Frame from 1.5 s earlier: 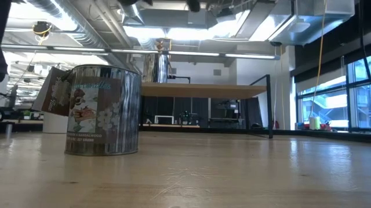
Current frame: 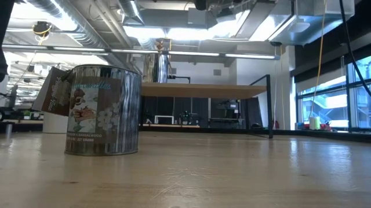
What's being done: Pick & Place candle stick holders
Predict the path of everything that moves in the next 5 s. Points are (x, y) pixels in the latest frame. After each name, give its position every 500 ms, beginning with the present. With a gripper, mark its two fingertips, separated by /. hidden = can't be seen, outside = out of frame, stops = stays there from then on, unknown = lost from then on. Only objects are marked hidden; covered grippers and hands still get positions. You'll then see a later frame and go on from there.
gold candlestick holder: hidden hidden hidden hidden hidden (198, 42) (197, 50) (197, 57) (197, 60) (199, 62) (198, 64)
robot's right gripper: outside outside outside outside (198, 21)/(199, 21) (196, 41)/(197, 41) (197, 49)/(198, 49) (193, 60)/(194, 60) (195, 59)/(196, 59) (197, 62)/(198, 62) (195, 66)/(196, 66)

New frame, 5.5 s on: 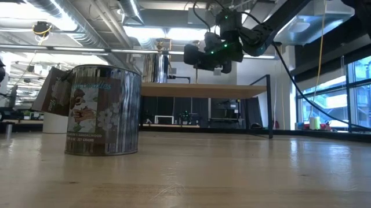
robot's right gripper: (195, 67)/(196, 67) (194, 66)/(197, 66) (193, 65)/(196, 66) (193, 65)/(196, 65) (192, 65)/(200, 66) (194, 53)/(206, 55) (202, 3)/(204, 24) outside outside outside outside

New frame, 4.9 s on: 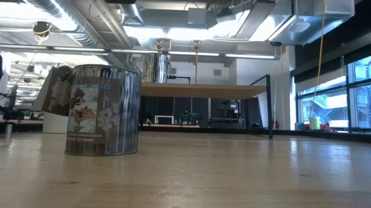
scented candle tin with tag: (103, 110) (103, 110) (103, 110) (115, 112) (126, 114) (135, 115) (135, 115) (135, 115) (136, 115) (148, 116) (170, 116)
robot's left gripper: outside (116, 16)/(116, 16) (58, 16)/(58, 16) (75, 124)/(75, 124) (128, 133)/(128, 133) outside (117, 33)/(117, 33) (80, 98)/(80, 98) (90, 126)/(90, 126) (122, 113)/(122, 113) (143, 104)/(143, 104)

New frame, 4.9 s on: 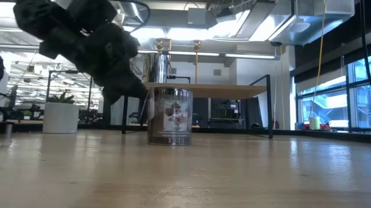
scented candle tin with tag: (170, 116) (170, 116) (170, 116) (170, 116) (170, 116) (170, 116) (170, 116) (170, 116) (175, 116) (188, 116) (200, 116)
robot's left gripper: (148, 97)/(148, 97) (152, 44)/(152, 44) (166, 18)/(166, 18) (169, 31)/(169, 29) (168, 43)/(167, 15) (154, 71)/(145, 52) (154, 71)/(153, 43) (112, 119)/(121, 114) (147, 87)/(144, 76) (155, 116)/(150, 119) (190, 104)/(191, 102)

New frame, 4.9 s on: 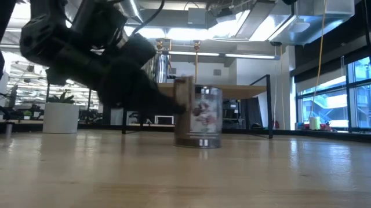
scented candle tin with tag: (198, 116) (208, 116) (216, 117) (217, 117) (218, 117) (224, 117) (245, 117) stops
robot's left gripper: (183, 111)/(182, 111) (197, 98)/(200, 90) (196, 99)/(200, 88) (197, 100)/(200, 85) (189, 120)/(190, 112) (217, 126)/(223, 125) (250, 120)/(263, 121) (261, 116)/(277, 116) (261, 117)/(278, 115) (264, 118)/(280, 116) (266, 119)/(280, 119)
robot's right gripper: outside outside outside outside outside outside outside (275, 14)/(277, 38) (281, 76)/(289, 91) (271, 98)/(281, 111) (279, 89)/(286, 108)

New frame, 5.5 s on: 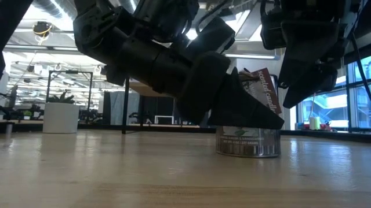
scented candle tin with tag: (248, 117) (237, 97) (226, 76) (215, 65) (204, 60) (199, 57) (201, 57) (205, 56) (213, 59) (217, 66) (212, 70)
shiny silver cylinder holder: hidden hidden (155, 70) (155, 70) (155, 70) (156, 70) (160, 70) stops
robot's left gripper: (263, 118)/(278, 126) (259, 125)/(276, 125) (240, 95)/(256, 90) (213, 55)/(230, 48) (196, 60)/(214, 57) (195, 67)/(214, 65) (201, 64)/(219, 64) (202, 61)/(220, 61) (215, 56)/(231, 51) (215, 70)/(232, 67) (211, 76)/(227, 73)
robot's right gripper: (277, 88)/(283, 107) (274, 92)/(280, 111) (274, 54)/(278, 77) (262, 2)/(269, 27) outside/(259, 12) outside stops

